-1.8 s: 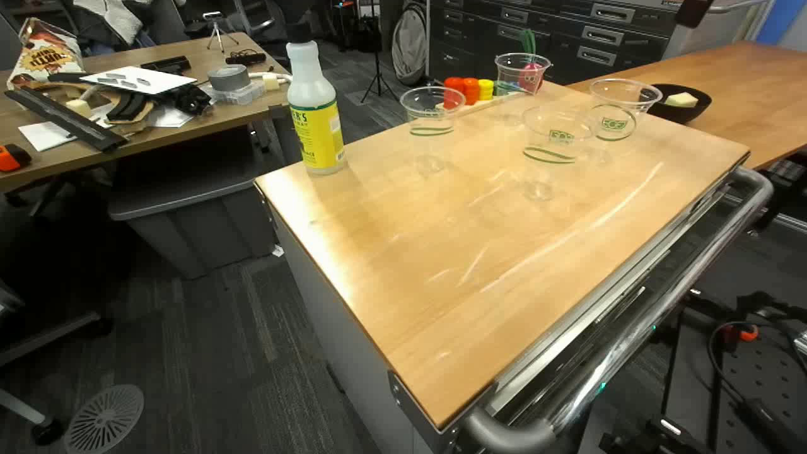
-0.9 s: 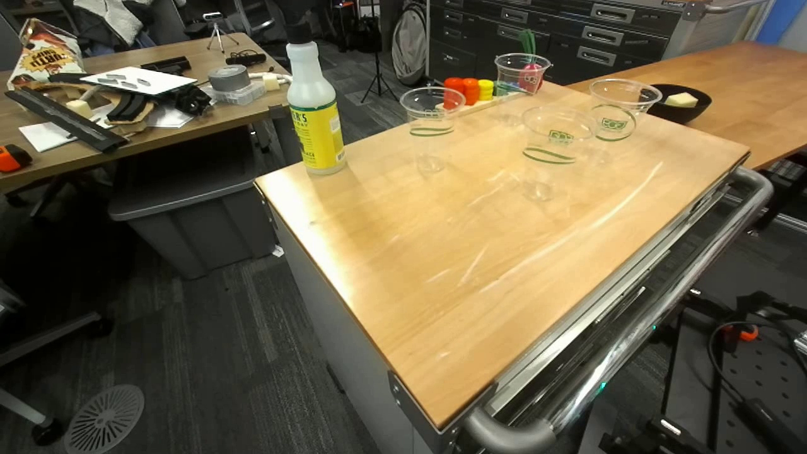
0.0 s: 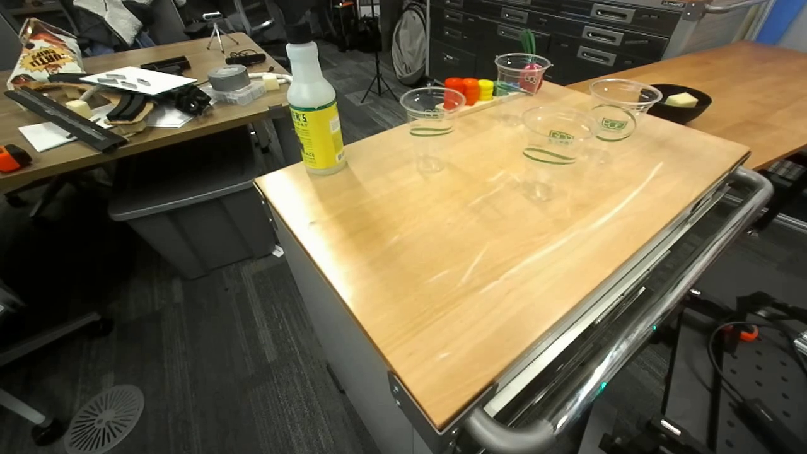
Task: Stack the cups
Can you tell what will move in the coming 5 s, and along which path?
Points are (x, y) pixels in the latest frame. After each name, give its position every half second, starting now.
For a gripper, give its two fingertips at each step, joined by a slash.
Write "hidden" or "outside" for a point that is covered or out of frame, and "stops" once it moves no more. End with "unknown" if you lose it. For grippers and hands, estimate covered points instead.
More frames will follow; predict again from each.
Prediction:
clear plastic cup: (431, 129) (431, 129) (431, 129) (431, 129) (432, 129) (437, 128) (459, 104) (494, 60) (529, 16) (536, 16) (533, 30)
gripper: outside (499, 17)/(489, 23) (479, 55)/(466, 65) (472, 66)/(458, 76) (455, 94)/(442, 106) (453, 106)/(448, 113) (454, 93)/(453, 94) (488, 7)/(487, 7) outside outside (555, 12)/(553, 12)

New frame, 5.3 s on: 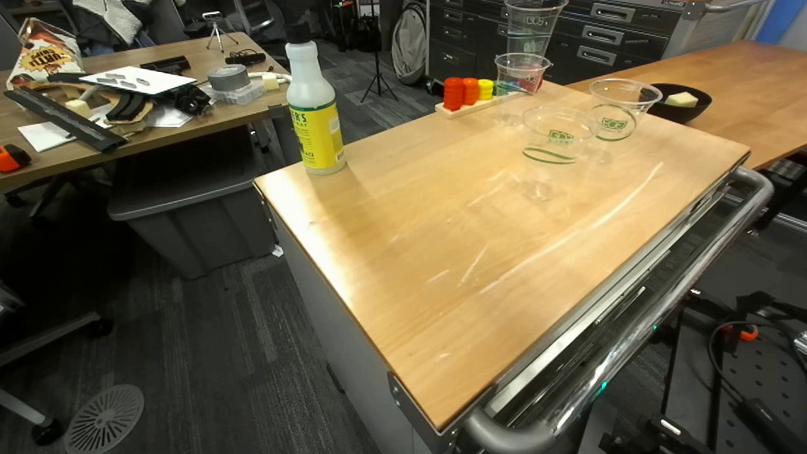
clear plastic cup: (531, 38) (523, 82) (522, 84) (522, 84) (522, 84) (519, 78) (516, 72) (515, 63) (534, 32) (554, 28) (579, 37)
clear plastic cup: (520, 90) (520, 90) (520, 90) (520, 90) (520, 90) (517, 83) (514, 76) (513, 67) (531, 37) (552, 33) (576, 42)
gripper: (551, 21)/(549, 22) (558, 25)/(537, 26) (572, 19)/(535, 24) (573, 35)/(534, 42) (569, 48)/(530, 53) (555, 69)/(530, 73) (542, 77)/(539, 77) (536, 59)/(533, 59) (565, 14)/(562, 14) outside (615, 4)/(614, 4)

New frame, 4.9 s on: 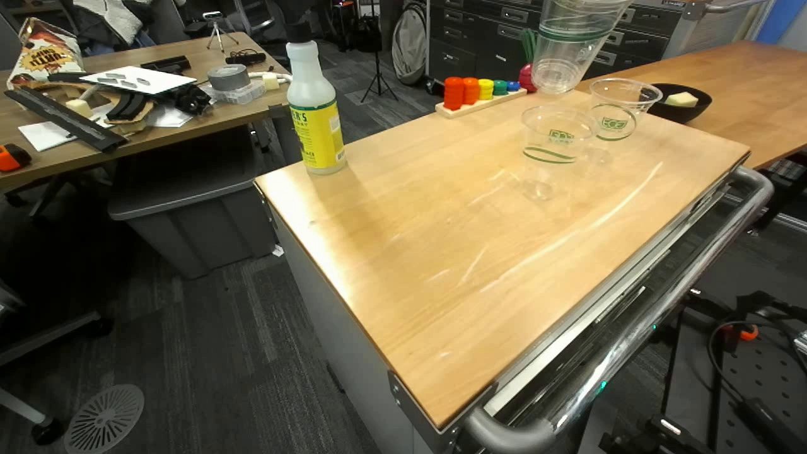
clear plastic cup: (575, 33) (589, 48) (604, 63) (583, 100) (561, 138) (559, 143) stops
clear plastic cup: (572, 38) (586, 54) (600, 69) (580, 106) (559, 143) (556, 148) stops
gripper: outside (628, 15)/(627, 16) (618, 46)/(618, 46) (602, 74)/(602, 74) (597, 74)/(595, 75) (590, 45)/(577, 62) (563, 46)/(548, 70) (553, 61)/(542, 78) (568, 71)/(560, 87) (573, 79)/(568, 94) (570, 96)/(568, 112)

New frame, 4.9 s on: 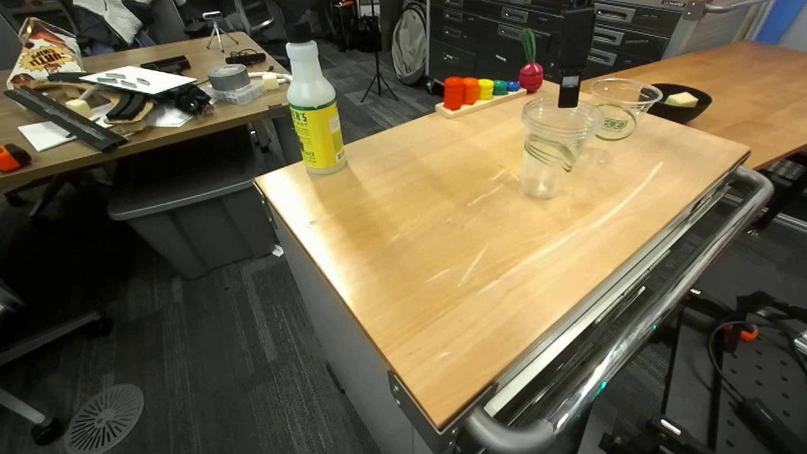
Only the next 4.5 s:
clear plastic cup: (559, 144) (558, 144) (555, 141) (570, 116) (616, 55) (652, 19) (651, 28) (639, 43) (634, 66) (615, 80)
clear plastic cup: (556, 149) (556, 149) (552, 145) (567, 121) (612, 60) (648, 24) (648, 33) (636, 48) (632, 71) (613, 85)
clear plastic cup: (554, 153) (553, 152) (551, 150) (566, 125) (610, 65) (645, 29) (645, 38) (634, 53) (629, 76) (611, 90)
gripper: (570, 93)/(569, 109) (565, 112)/(564, 123) (561, 113)/(561, 115) (567, 100)/(567, 101) (636, 25)/(636, 25) outside outside (675, 12)/(671, 11) (664, 37)/(661, 37) (644, 57)/(640, 58)

